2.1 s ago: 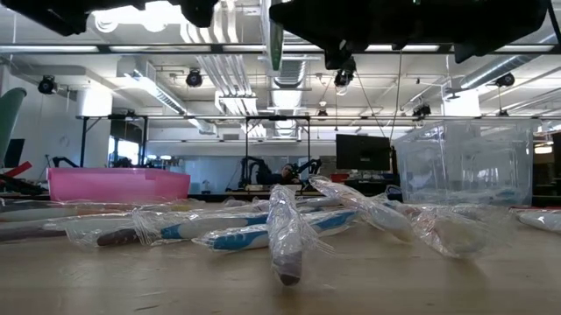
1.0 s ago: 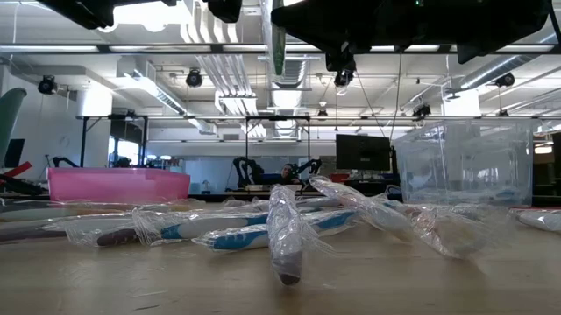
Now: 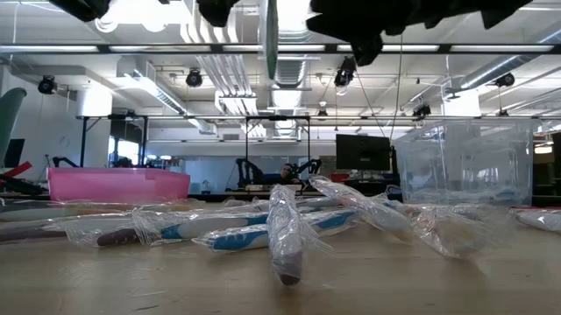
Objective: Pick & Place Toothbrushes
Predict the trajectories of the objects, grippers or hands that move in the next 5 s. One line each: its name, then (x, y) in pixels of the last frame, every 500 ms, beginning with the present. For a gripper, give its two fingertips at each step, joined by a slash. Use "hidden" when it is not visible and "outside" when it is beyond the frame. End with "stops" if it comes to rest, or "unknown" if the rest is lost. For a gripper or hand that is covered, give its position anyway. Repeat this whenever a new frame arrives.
green and white wrapped toothbrush: (269, 30) (211, 10) hidden hidden hidden hidden hidden hidden hidden hidden hidden
robot's right gripper: (312, 8)/(308, 25) (363, 6)/(357, 27) (375, 33)/(374, 45) (374, 14)/(375, 21) (394, 51)/(396, 56) (395, 54)/(397, 59) (398, 57)/(399, 62) stops

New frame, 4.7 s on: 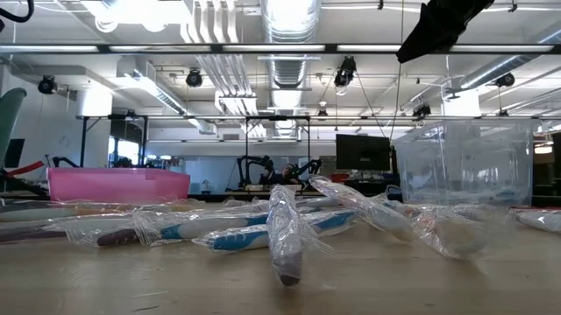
robot's right gripper: (398, 58)/(400, 62) (398, 57)/(400, 62) (398, 58)/(400, 62) (398, 58)/(400, 62) (398, 58)/(399, 62) (397, 57)/(399, 62) (398, 57)/(400, 62) (392, 52)/(395, 54) (392, 44)/(394, 45) (388, 29)/(391, 32) (382, 40)/(387, 44)

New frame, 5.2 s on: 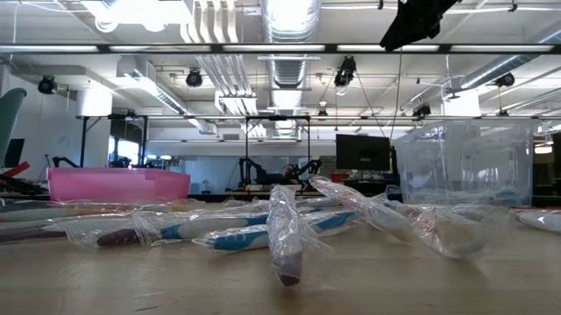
robot's right gripper: (381, 46)/(386, 51) (378, 52)/(383, 56) (375, 44)/(374, 54) (399, 28)/(398, 40) (403, 9)/(403, 20) (400, 44)/(406, 49) (362, 61)/(368, 66) (344, 43)/(349, 51) (365, 32)/(371, 40) (394, 41)/(398, 49) (489, 16)/(497, 27)

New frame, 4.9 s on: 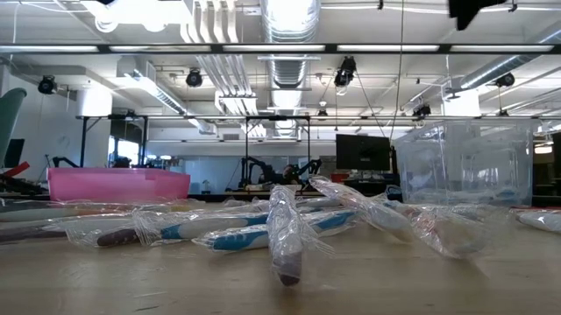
robot's left gripper: outside outside outside outside outside outside outside (196, 13)/(199, 6) (207, 34)/(211, 29) (221, 60)/(225, 56) (252, 66)/(259, 59)
robot's right gripper: (458, 19)/(465, 30) outside outside outside outside outside outside outside outside outside outside

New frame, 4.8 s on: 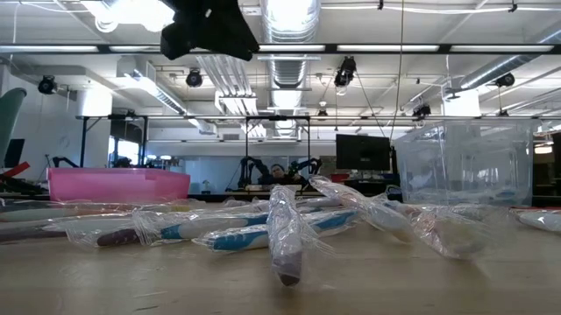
robot's left gripper: (249, 57)/(256, 50) (257, 35)/(263, 28) (249, 10)/(254, 3) (250, 8)/(255, 1) (250, 10)/(255, 3) (250, 10)/(255, 3) (249, 11)/(254, 4) (256, 16)/(259, 7) outside outside outside

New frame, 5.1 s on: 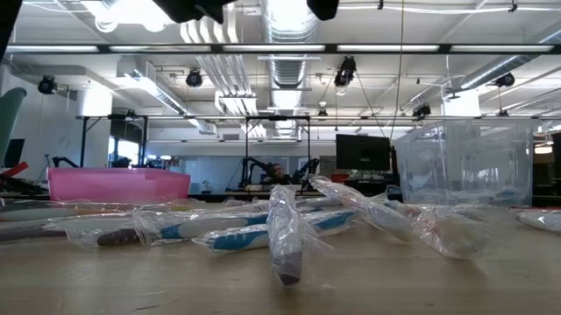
robot's right gripper: outside outside outside outside outside outside outside (415, 40)/(432, 42) (423, 60)/(439, 62) (420, 62)/(437, 65) (417, 60)/(431, 63)

